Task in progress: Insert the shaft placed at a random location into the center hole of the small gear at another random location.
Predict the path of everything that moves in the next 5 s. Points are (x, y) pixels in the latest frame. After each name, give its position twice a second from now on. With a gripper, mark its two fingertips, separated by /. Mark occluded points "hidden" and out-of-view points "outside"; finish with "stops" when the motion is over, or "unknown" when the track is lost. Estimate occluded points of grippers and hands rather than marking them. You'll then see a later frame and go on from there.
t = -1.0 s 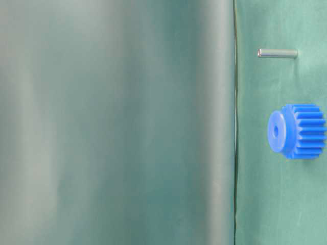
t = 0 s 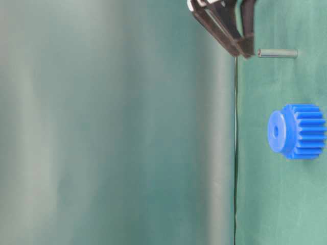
silver metal shaft: (277, 53) (263, 55) (248, 57) (234, 59) (230, 85) (233, 131) (248, 133) (254, 132) (240, 134) (255, 133) (257, 134)
black and white robot gripper: (249, 57)/(237, 56) (239, 61)/(231, 60) (230, 65)/(224, 64) (220, 70)/(218, 68) (214, 97)/(212, 95) (214, 143)/(212, 142) (230, 145)/(227, 144) (236, 145)/(233, 144) (222, 148)/(219, 146) (237, 148)/(234, 146) (240, 148)/(237, 147)

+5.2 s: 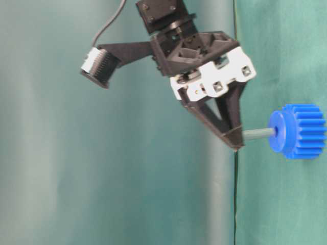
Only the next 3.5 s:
silver metal shaft: (255, 134) (262, 133) (268, 132) hidden hidden hidden (288, 130) (288, 130)
black and white robot gripper: (239, 149)/(236, 148) (245, 148)/(242, 147) (251, 148)/(248, 146) (262, 146)/(259, 144) (275, 143)/(271, 142) (279, 146)/(263, 141) (225, 149)/(210, 142) (187, 123)/(174, 119)

